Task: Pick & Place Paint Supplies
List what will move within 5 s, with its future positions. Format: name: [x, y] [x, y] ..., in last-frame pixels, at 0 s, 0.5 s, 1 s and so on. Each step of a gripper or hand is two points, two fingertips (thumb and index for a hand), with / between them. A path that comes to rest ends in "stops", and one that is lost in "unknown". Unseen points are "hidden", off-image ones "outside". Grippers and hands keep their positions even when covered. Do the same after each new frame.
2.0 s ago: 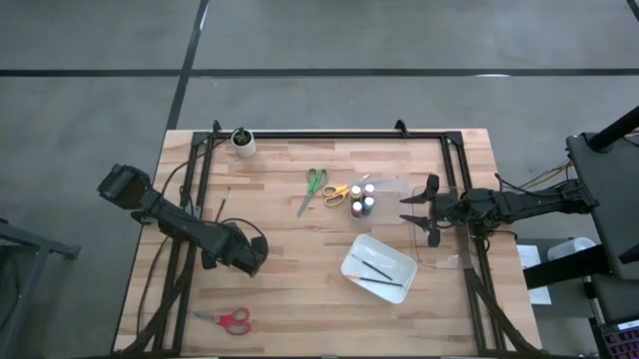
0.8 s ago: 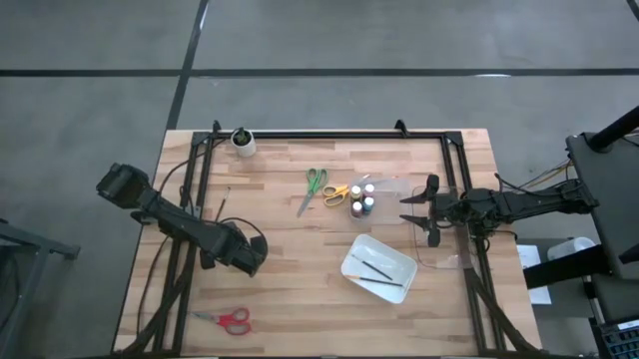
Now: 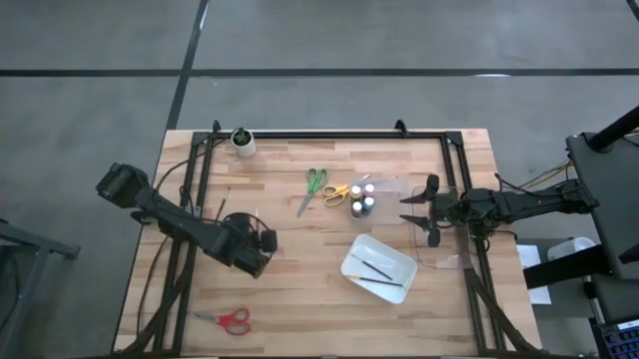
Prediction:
black paintbrush: [258, 229] [292, 221] [317, 233] [346, 249] [371, 264] [373, 269] [363, 269] stops
robot's left gripper: [258, 237]/[258, 237] [292, 223]/[292, 223] [321, 233]/[321, 233] [339, 247]/[339, 247] [368, 263]/[368, 263] [367, 262]/[367, 262] [365, 260]/[365, 261] [367, 256]/[364, 268] [360, 237]/[362, 253] [302, 204]/[312, 215] [258, 206]/[271, 213]

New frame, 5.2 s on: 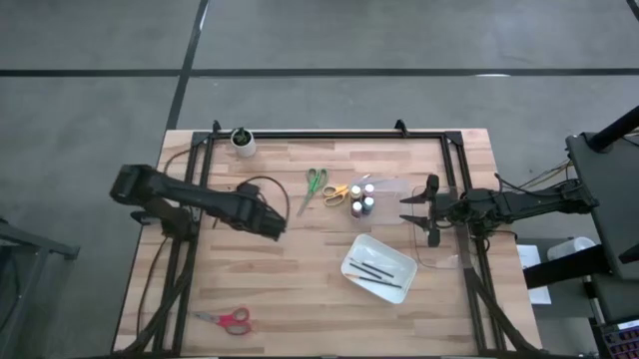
robot's left gripper: [238, 206]/[252, 211] [221, 201]/[235, 204] [222, 193]/[234, 197] [223, 197]/[235, 200] [223, 194]/[235, 198] [225, 194]/[234, 198] [229, 196]/[233, 197] [230, 196]/[233, 197] [231, 196]/[231, 196] stops

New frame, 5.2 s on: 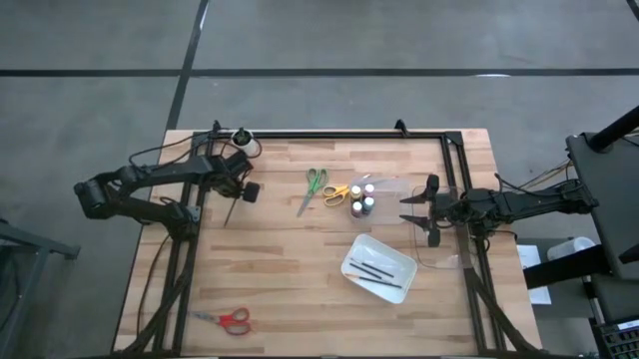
black paintbrush: [233, 206] [249, 204] [282, 198] [319, 212] [356, 231] [360, 246] [363, 260] [363, 263] [371, 262] stops
black paintbrush: [373, 267] [373, 267] [373, 267] [373, 267] [373, 267] [373, 267] [373, 267] [373, 267] [378, 277] stops
robot's left gripper: [238, 192]/[238, 192] [255, 188]/[255, 188] [289, 184]/[290, 184] [321, 203]/[321, 203] [363, 231]/[363, 231] [374, 256]/[374, 256] [374, 264]/[374, 264] [374, 265]/[374, 266] [375, 261]/[372, 274] [376, 254]/[373, 266] [357, 231]/[354, 246]

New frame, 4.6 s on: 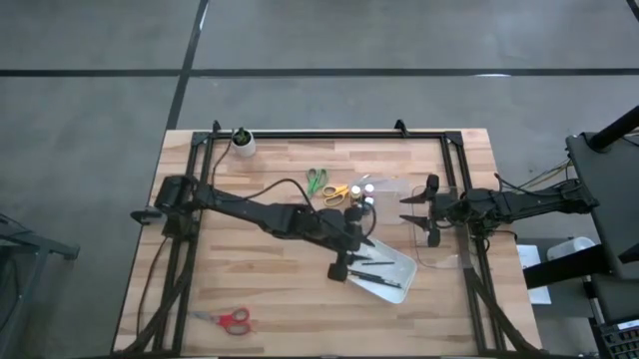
robot's left gripper: [375, 248]/[372, 261] [347, 228]/[345, 243] [294, 214]/[293, 229] [263, 211]/[262, 226] [264, 195]/[266, 209] [255, 199]/[254, 214] [251, 200]/[250, 214] [253, 200]/[252, 214] [254, 202]/[254, 215] stops

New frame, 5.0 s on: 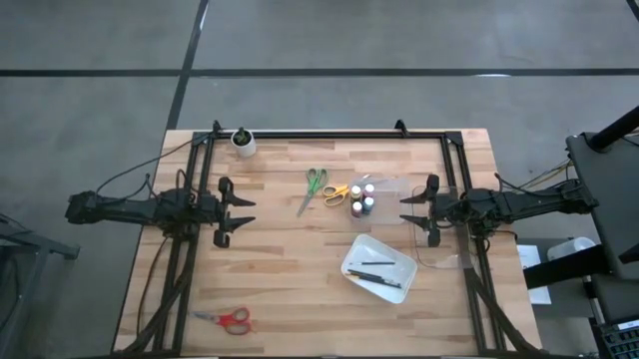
robot's right gripper: [400, 215]/[400, 202] [400, 215]/[400, 202] [400, 215]/[400, 202] [400, 215]/[400, 202] [400, 215]/[400, 202] [400, 206]/[401, 194] [399, 178]/[405, 168] [395, 167]/[399, 156] [389, 165]/[389, 155] [388, 172]/[388, 163] [390, 181]/[389, 171]

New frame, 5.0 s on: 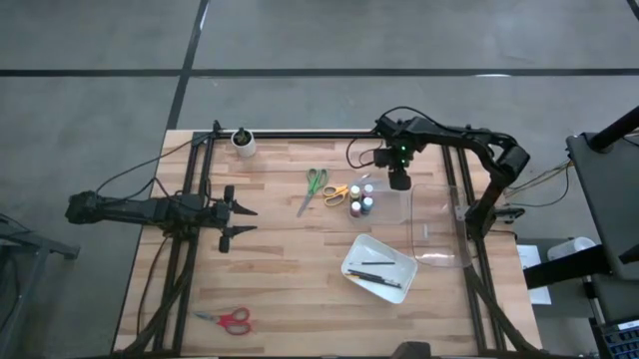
human hand: outside outside outside [457, 350]/[423, 347] [451, 340]/[419, 343] [447, 337]/[417, 342] [445, 337]/[416, 341] [444, 340]/[417, 343] [448, 348]/[420, 347] [452, 352]/[425, 348] [453, 353]/[426, 349]

